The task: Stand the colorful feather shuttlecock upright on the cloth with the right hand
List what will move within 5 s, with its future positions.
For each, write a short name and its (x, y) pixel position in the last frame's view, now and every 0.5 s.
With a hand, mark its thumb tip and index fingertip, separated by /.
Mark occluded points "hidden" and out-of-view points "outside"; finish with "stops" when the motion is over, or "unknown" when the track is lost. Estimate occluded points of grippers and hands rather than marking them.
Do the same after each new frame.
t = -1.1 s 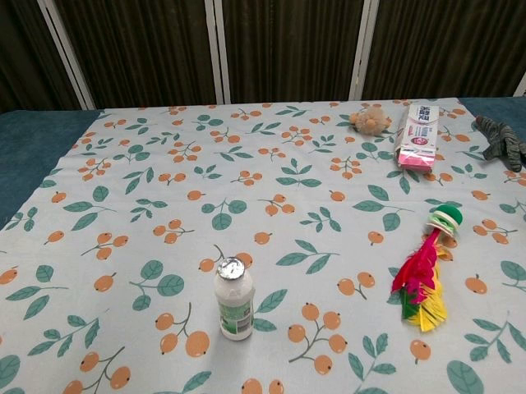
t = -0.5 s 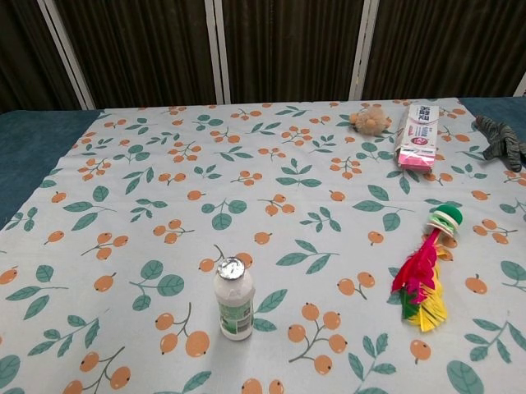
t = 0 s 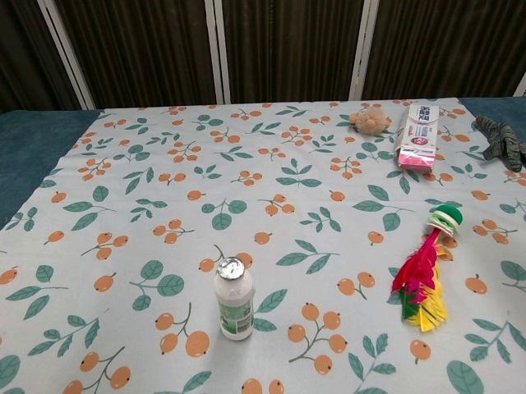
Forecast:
colorful feather shuttlecock: (426, 273) (426, 273) (426, 273) (426, 273) (426, 273) (426, 273) (426, 273) (426, 273) (427, 273) (429, 273) (437, 238)
right robot hand: outside (511, 278)/(459, 234) (464, 295)/(432, 262) (453, 294)/(434, 269) (448, 291)/(436, 273) (445, 292)/(436, 278) (441, 290)/(432, 275) (433, 297)/(425, 283) (423, 295)/(418, 288) (426, 292)/(420, 283) (430, 240)/(427, 231)

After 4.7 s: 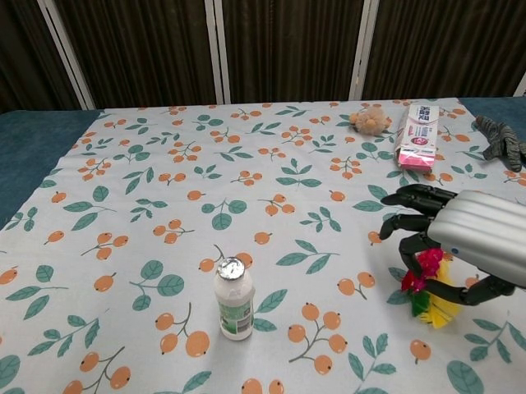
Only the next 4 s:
colorful feather shuttlecock: (433, 268) (440, 218) (441, 178) (453, 173) (466, 170) (478, 170) (487, 172) (491, 174) (491, 175)
right robot hand: (425, 284)/(420, 275) (433, 210)/(432, 202) (475, 162)/(451, 139) (485, 153)/(465, 133) (496, 149)/(478, 129) (510, 152)/(484, 124) (519, 158)/(482, 116) outside outside

